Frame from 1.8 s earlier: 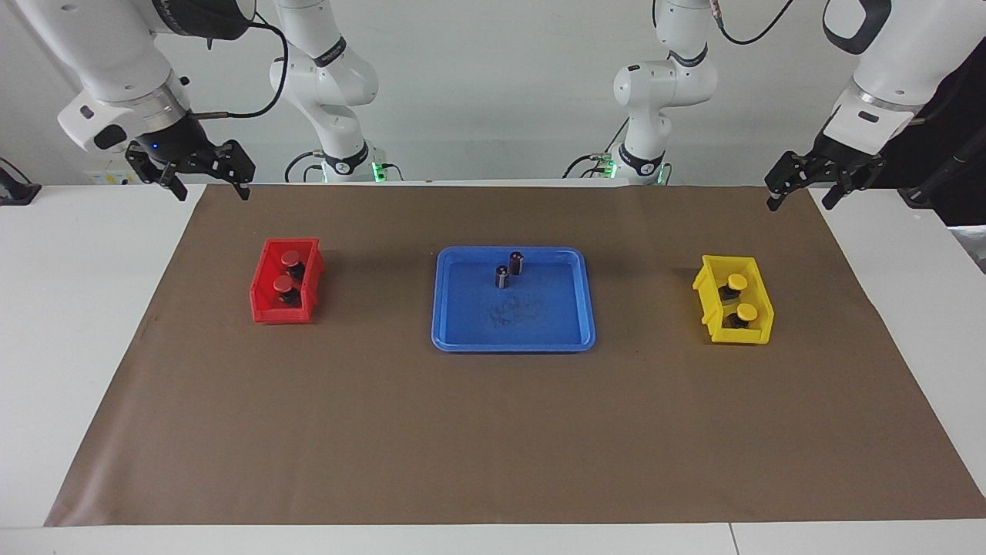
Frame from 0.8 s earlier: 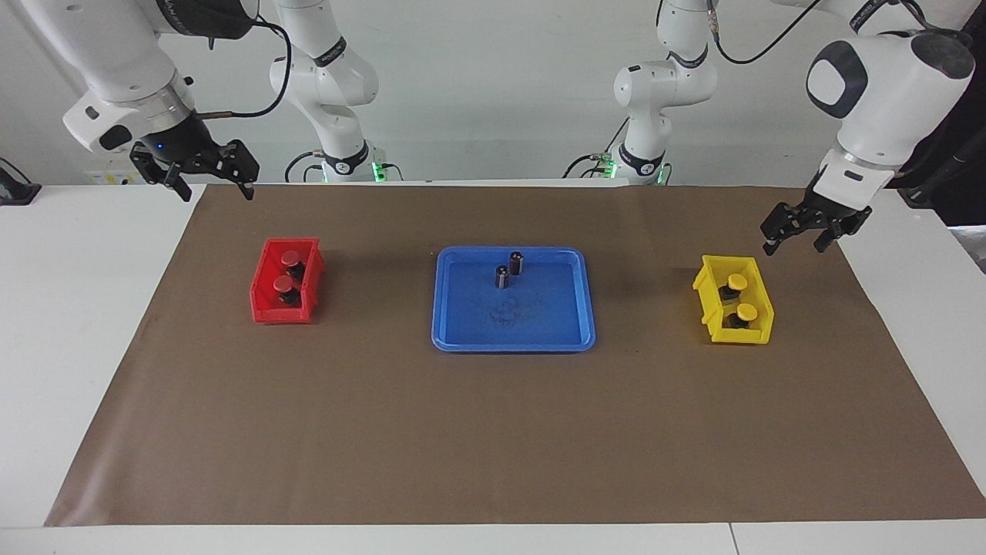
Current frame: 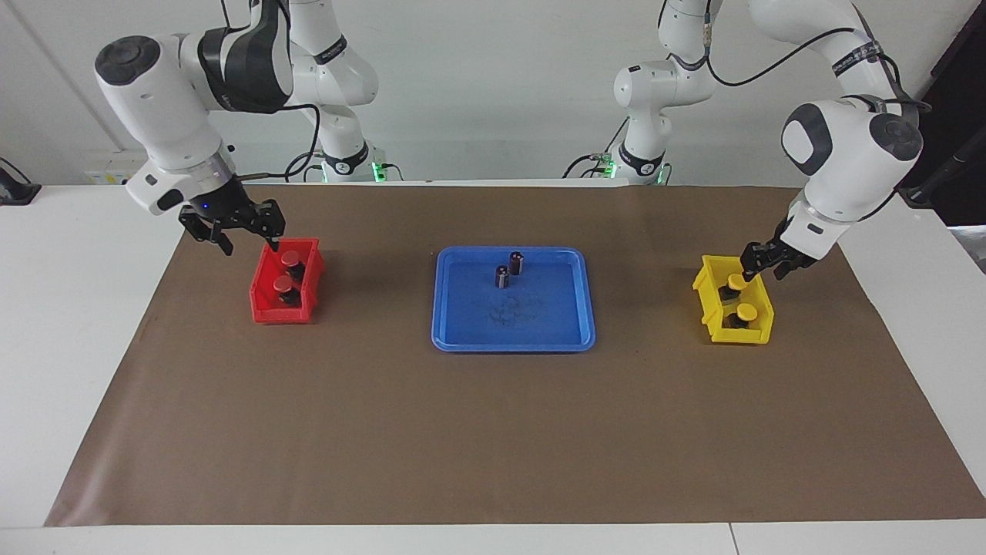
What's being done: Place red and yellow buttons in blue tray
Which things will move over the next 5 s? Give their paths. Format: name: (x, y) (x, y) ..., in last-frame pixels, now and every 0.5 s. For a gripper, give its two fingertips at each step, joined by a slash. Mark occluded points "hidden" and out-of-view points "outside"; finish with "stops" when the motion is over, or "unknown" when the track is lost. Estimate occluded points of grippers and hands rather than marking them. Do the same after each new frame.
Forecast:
red push button: (287, 290) (287, 290) (287, 290) (287, 290) (287, 290) (287, 285) (360, 286) (481, 298) (498, 305) stops
yellow push button: (733, 287) (733, 287) (733, 287) (733, 287) (733, 287) (733, 287) (733, 285) (730, 272) (675, 275) (609, 288) (567, 298)
robot's left gripper: (748, 280)/(777, 277) (738, 282)/(765, 280) (738, 281)/(764, 279) (735, 285)/(762, 283) (729, 285)/(756, 283) (729, 287)/(754, 285) (733, 288)/(750, 286) (741, 263)/(759, 262) (685, 267)/(703, 263) (605, 288)/(622, 281) (560, 299)/(577, 292)
robot's right gripper: (232, 252)/(275, 249) (265, 287)/(297, 285) (270, 292)/(296, 290) (268, 292)/(295, 290) (274, 292)/(295, 290) (269, 283)/(288, 281) (331, 285)/(353, 283) (479, 299)/(499, 298) (491, 306)/(510, 306) (486, 309)/(513, 308) (392, 300)/(427, 301)

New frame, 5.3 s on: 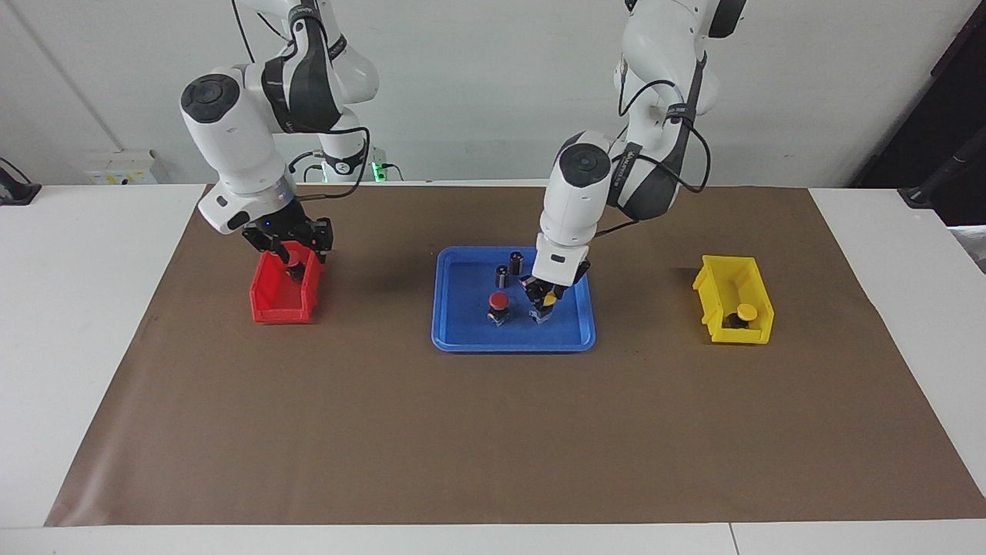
red push button: (293, 265) (293, 265) (293, 265) (293, 265) (293, 265) (293, 265) (293, 265) (291, 264) (295, 258) (359, 266) (445, 291)
robot's left gripper: (539, 305)/(556, 298) (526, 310)/(543, 303) (529, 312)/(545, 305) (528, 313)/(546, 305) (535, 317)/(562, 304) (629, 316)/(660, 304) (726, 314)/(762, 306) (756, 318)/(789, 313) (748, 315)/(777, 311) (739, 313)/(767, 309) (735, 315)/(762, 312)
robot's right gripper: (290, 263)/(323, 262) (264, 255)/(292, 256) (274, 268)/(300, 269) (275, 265)/(301, 264) (273, 262)/(298, 261) (276, 259)/(301, 257) (277, 261)/(301, 259) (280, 261)/(298, 259) (266, 248)/(286, 246) (365, 247)/(388, 246) (433, 286)/(453, 285)

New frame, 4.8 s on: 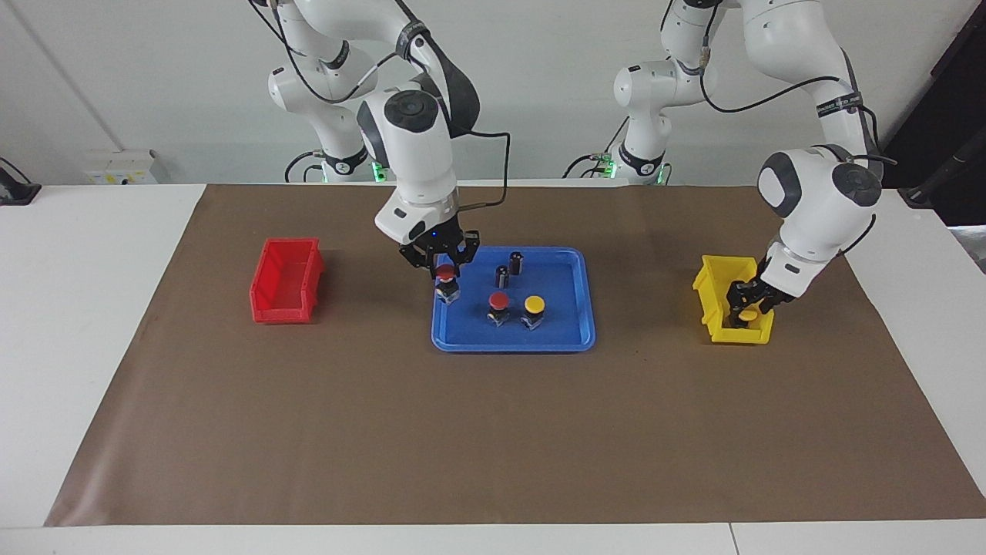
red push button: (447, 285) (445, 300) (458, 304) stops
yellow push button: (741, 318) (741, 318) (741, 317) (733, 295) (644, 289) (581, 300) (574, 311) (567, 315) stops
robot's left gripper: (736, 315)/(763, 312) (738, 315)/(759, 313) (741, 311)/(759, 309) (737, 284)/(756, 280) (601, 283)/(619, 276) (574, 300)/(591, 293) (565, 310)/(582, 304) (560, 314)/(576, 308) (556, 313)/(587, 300) (602, 290)/(644, 277) (699, 259)/(745, 251)
robot's right gripper: (435, 275)/(456, 273) (434, 297)/(454, 295) (447, 297)/(466, 295) (442, 297)/(467, 295) (374, 294)/(422, 294) (224, 245)/(276, 252) (169, 202)/(224, 208) (150, 203)/(206, 205) (160, 203)/(218, 203) (164, 207)/(221, 207) (168, 208)/(225, 208)

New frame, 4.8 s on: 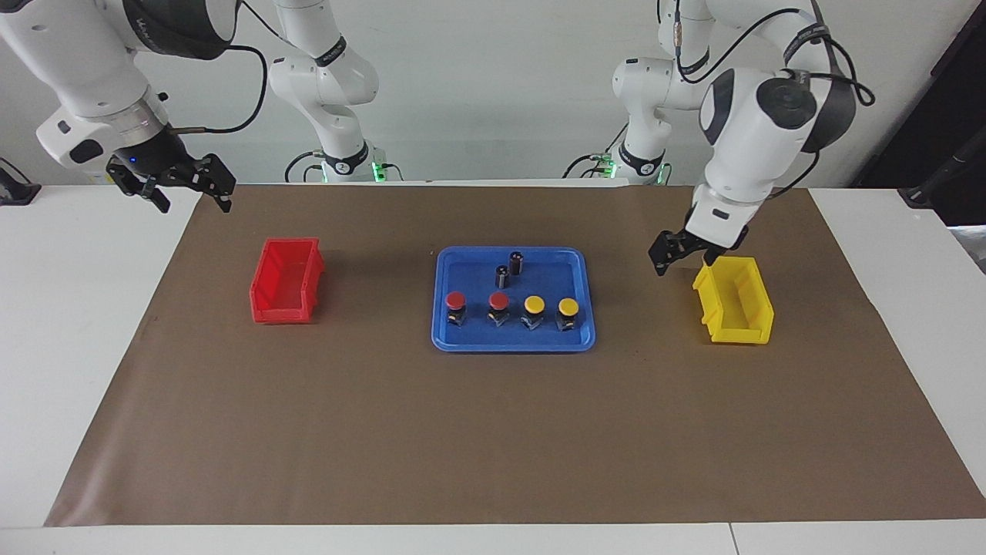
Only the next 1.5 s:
robot's left gripper: (660, 273)/(705, 264) (742, 242)/(789, 237) (751, 217)/(802, 217) (753, 213)/(805, 213)

